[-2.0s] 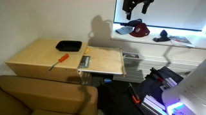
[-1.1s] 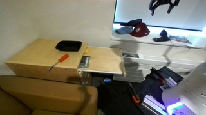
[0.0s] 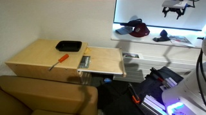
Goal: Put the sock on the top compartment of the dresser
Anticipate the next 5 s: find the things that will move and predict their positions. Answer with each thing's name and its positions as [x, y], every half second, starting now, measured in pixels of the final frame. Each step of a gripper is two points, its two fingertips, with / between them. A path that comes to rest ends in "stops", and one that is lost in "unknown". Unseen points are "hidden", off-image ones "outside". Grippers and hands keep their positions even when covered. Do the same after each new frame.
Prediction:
dark sock: [162, 37] [162, 37] [162, 37] [162, 37] [162, 37] [162, 37] [162, 37] [163, 37] [163, 36] [162, 37] [152, 33]
black two-finger gripper: [165, 17]/[177, 19] [167, 19]/[179, 21] [169, 23]/[180, 26] [162, 29]/[172, 31] [157, 32]/[166, 34] [151, 36]/[161, 38] [151, 37]/[159, 39] [154, 37]/[160, 39] [157, 38]/[160, 40] [156, 38]/[157, 39] [149, 27]/[151, 28]

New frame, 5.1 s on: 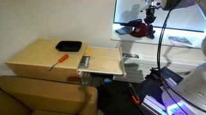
dark sock: [150, 32] [150, 24] [143, 24] [135, 25] [142, 23] [141, 26] [131, 35] [120, 45] [110, 53] [108, 57] [105, 60]
black two-finger gripper: [148, 26]/[150, 27] [156, 14]/[157, 14] [152, 12]/[153, 12] [144, 13]/[145, 13] [150, 9]/[152, 8] [148, 12]/[150, 11] [137, 19]/[139, 18] [124, 27]/[126, 26] [112, 34]/[114, 33] [109, 39]/[115, 36] [107, 43]/[117, 39]

